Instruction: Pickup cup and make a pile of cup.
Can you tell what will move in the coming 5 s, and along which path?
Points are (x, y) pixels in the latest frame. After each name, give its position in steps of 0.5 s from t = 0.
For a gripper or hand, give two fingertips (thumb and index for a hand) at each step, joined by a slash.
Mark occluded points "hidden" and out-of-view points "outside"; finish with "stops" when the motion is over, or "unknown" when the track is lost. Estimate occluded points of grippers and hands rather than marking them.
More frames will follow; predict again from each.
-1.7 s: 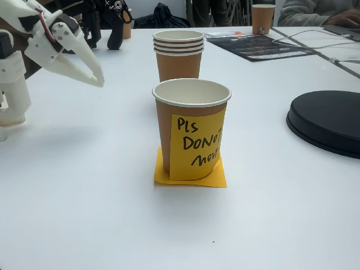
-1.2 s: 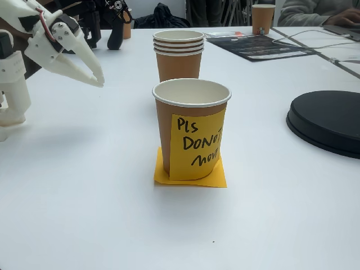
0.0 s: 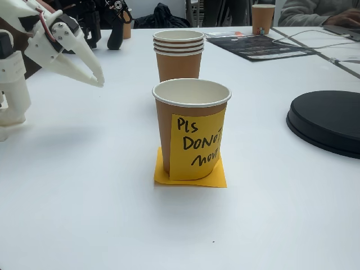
human hand: outside (116, 13)/(129, 19) (118, 7)/(131, 10) (120, 0)/(133, 1) outside outside outside outside outside outside outside
gripper: (104, 91)/(104, 91) (104, 91)/(104, 91) (103, 93)/(103, 93) (114, 59)/(114, 59) (149, 8)/(149, 8) outside (135, 17)/(150, 8) (159, 14)/(172, 5) (165, 2)/outside (152, 45)/(177, 31) (143, 50)/(168, 36)

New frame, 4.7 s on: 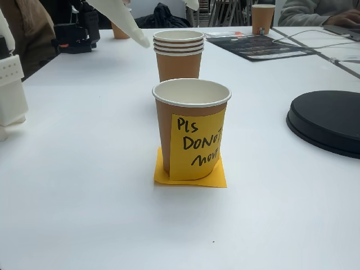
gripper: (145, 49)/(170, 35) (143, 50)/(168, 36) (142, 53)/(166, 39) (154, 67)/(177, 51) (135, 70)/(160, 54) (130, 73)/(156, 57) (132, 79)/(157, 63) (142, 85)/(165, 68) (148, 87)/(169, 69) (145, 94)/(166, 76) (142, 98)/(163, 80)

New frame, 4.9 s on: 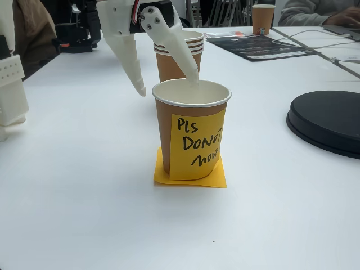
paper cup with yellow note: (191, 129) (191, 129) (191, 129) (191, 129) (191, 129) (190, 129) (186, 128) (181, 127) (188, 83) (181, 24) hidden
gripper: (142, 98)/(163, 80) (141, 108)/(162, 89) (155, 121)/(175, 100) (152, 128)/(173, 107) (150, 132)/(172, 110) (150, 134)/(167, 117) (150, 132)/(151, 131) (151, 131)/(151, 131) (158, 93)/(158, 93) (155, 38)/(155, 38) outside

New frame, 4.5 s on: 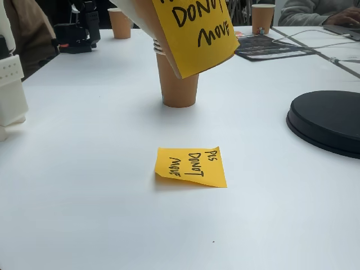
paper cup with yellow note: (181, 24) hidden hidden hidden hidden hidden hidden hidden (155, 0) stops
gripper: (155, 38)/(155, 38) outside outside outside outside outside outside outside outside stops

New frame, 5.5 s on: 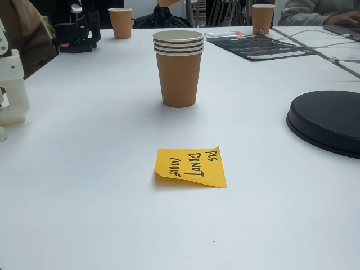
paper cup with yellow note: (161, 0) (167, 0) (162, 0) (162, 0) (163, 0) (164, 0) (165, 0) (170, 0) (168, 7) (165, 13) (166, 14)
gripper: outside outside outside outside outside outside (146, 1)/(146, 1) outside (155, 0)/(155, 0) (149, 11)/(149, 11) (149, 14)/(141, 7)

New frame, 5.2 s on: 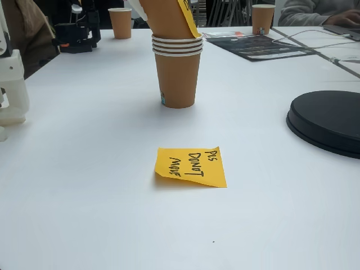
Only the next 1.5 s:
gripper: (149, 13)/(140, 6) (150, 20)/(140, 12) (150, 20)/(141, 13) (150, 19)/(150, 19)

